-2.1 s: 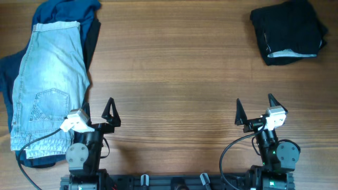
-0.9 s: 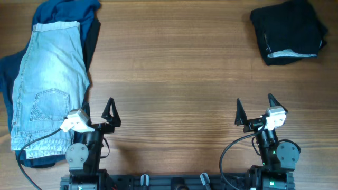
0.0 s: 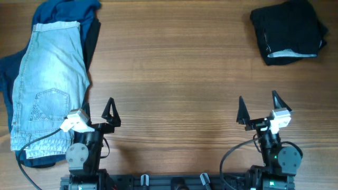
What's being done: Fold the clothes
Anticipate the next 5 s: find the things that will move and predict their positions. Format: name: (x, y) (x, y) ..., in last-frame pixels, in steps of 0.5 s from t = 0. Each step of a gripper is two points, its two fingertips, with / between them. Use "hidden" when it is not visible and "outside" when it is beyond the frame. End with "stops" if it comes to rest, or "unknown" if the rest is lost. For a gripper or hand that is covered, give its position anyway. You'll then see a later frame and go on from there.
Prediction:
light blue denim shorts: (49, 91) (49, 91) (49, 91) (49, 91) (49, 91) (49, 91) (57, 80) (67, 66) (119, 49) (148, 55) (161, 58)
robot's left gripper: (88, 103)/(111, 99) (88, 97)/(112, 92) (104, 83)/(125, 72) (46, 128)/(56, 103) (15, 137)/(22, 112) (7, 137)/(23, 117) (18, 131)/(18, 131) (65, 64)/(65, 64) (159, 38)/(159, 38) (195, 61)/(215, 67) (141, 70)/(163, 65)
robot's right gripper: (241, 97)/(271, 91) (241, 84)/(268, 76) (228, 54)/(246, 52) (222, 53)/(238, 55) (204, 59)/(221, 58) (205, 61)/(223, 60) (207, 61)/(225, 61) (215, 42)/(232, 43) (245, 30)/(262, 35) (259, 30)/(275, 36) (216, 53)/(233, 56)

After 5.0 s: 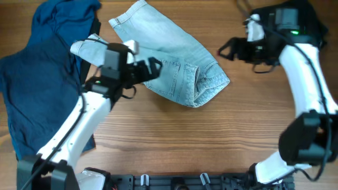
light blue denim shorts: (161, 58) (159, 60) (151, 66) (153, 73) (155, 74) (153, 79) (148, 82) (148, 82) (146, 79) (158, 68) (160, 66)
robot's left gripper: (141, 70)/(163, 65) (53, 88)/(67, 67) (28, 97)/(35, 74) (35, 94)/(43, 73) (121, 67)/(139, 59) (115, 77)/(117, 76) (83, 92)/(104, 76) (80, 81)/(101, 65) (80, 81)/(101, 65) (94, 79)/(115, 66) (97, 72)/(120, 62)
robot's right gripper: (216, 53)/(233, 56) (190, 67)/(196, 67) (155, 99)/(155, 99) (149, 75)/(167, 66) (192, 48)/(213, 45) (194, 46)/(214, 44) (202, 64)/(223, 70) (194, 98)/(208, 101) (203, 86)/(204, 86) (230, 34)/(230, 34) (219, 48)/(236, 57)

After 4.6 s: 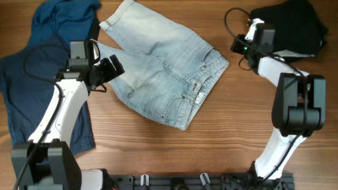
light blue denim shorts: (160, 66) (160, 66) (167, 59) (182, 46) (182, 46) (182, 46) (181, 47) (181, 48) stops
robot's left gripper: (99, 77)/(120, 65) (97, 72)/(119, 63) (97, 73)/(119, 63) (98, 73)/(120, 63) (97, 60)/(121, 58) (114, 63)/(121, 63) (113, 75)/(117, 75) (108, 73)/(119, 72) (116, 91)/(116, 91) (111, 96)/(117, 94) (103, 91)/(116, 87)
robot's right gripper: (236, 39)/(236, 39) (218, 57)/(233, 67) (218, 59)/(218, 59) (236, 20)/(239, 21) (222, 40)/(242, 46) (221, 49)/(241, 55) (220, 57)/(241, 64) (219, 77)/(240, 86) (219, 74)/(239, 83) (223, 79)/(245, 85) (223, 80)/(245, 85)

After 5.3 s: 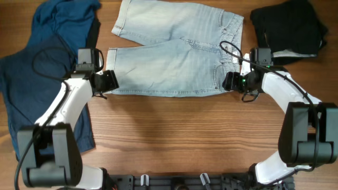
light blue denim shorts: (178, 49) (178, 49) (179, 52) (180, 62) (178, 74) (183, 68) (189, 65) (190, 65) (192, 65) (191, 73) (190, 76)
robot's left gripper: (98, 87)/(114, 82) (99, 88)/(115, 83) (112, 86)/(112, 86) (108, 86)/(108, 86) (98, 75)/(98, 75) (118, 40)/(118, 40) (121, 31)/(136, 28) (129, 41)/(150, 39) (138, 46)/(148, 45) (140, 63)/(140, 63) (125, 63)/(130, 62)
robot's right gripper: (224, 85)/(241, 88) (223, 84)/(238, 87) (229, 85)/(231, 85) (235, 95)/(235, 95) (245, 103)/(245, 103) (244, 95)/(244, 95) (251, 72)/(262, 85) (236, 50)/(259, 57) (222, 62)/(236, 65) (209, 59)/(223, 59) (209, 61)/(223, 61)

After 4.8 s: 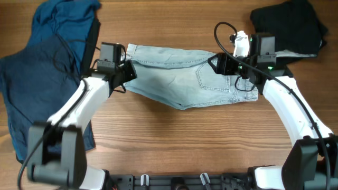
light blue denim shorts: (190, 76) (190, 76) (190, 76) (190, 76) (190, 76) (190, 76) (189, 75) (183, 75) (183, 76) (196, 78) (200, 80)
robot's left gripper: (129, 71)/(129, 71) (129, 65)/(133, 65) (134, 52)/(137, 52) (130, 40)/(133, 40) (129, 60)/(132, 60) (131, 68)/(131, 68) (131, 69)/(131, 69) (132, 71)/(132, 71) (138, 72)/(138, 72) (154, 77)/(154, 77) (152, 86)/(152, 86)
robot's right gripper: (209, 60)/(223, 61) (208, 61)/(223, 61) (210, 62)/(225, 62) (211, 63)/(228, 65) (250, 76)/(269, 87) (244, 84)/(263, 94) (238, 78)/(246, 84) (243, 76)/(243, 77) (189, 67)/(190, 67) (235, 66)/(236, 66) (247, 66)/(248, 67)

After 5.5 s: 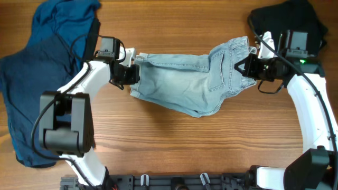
light blue denim shorts: (191, 79) (173, 79) (169, 80) (158, 84) (152, 84) (152, 83) (152, 83) (152, 83) (152, 83) (152, 80) (152, 78)
robot's left gripper: (139, 77)/(139, 77) (142, 82)/(142, 82) (140, 82)/(140, 82) (134, 75)/(134, 75) (121, 74)/(121, 74) (117, 73)/(133, 68) (117, 73)/(136, 68) (109, 63)/(128, 56) (101, 67)/(121, 60) (88, 60)/(109, 52) (88, 61)/(110, 52)
robot's right gripper: (236, 66)/(237, 66) (186, 64)/(187, 64) (169, 69)/(170, 69) (166, 68)/(167, 68) (151, 69)/(171, 63) (171, 67)/(192, 65) (202, 58)/(223, 61) (195, 67)/(214, 69) (181, 83)/(202, 83) (169, 106)/(170, 105) (192, 81)/(192, 81)

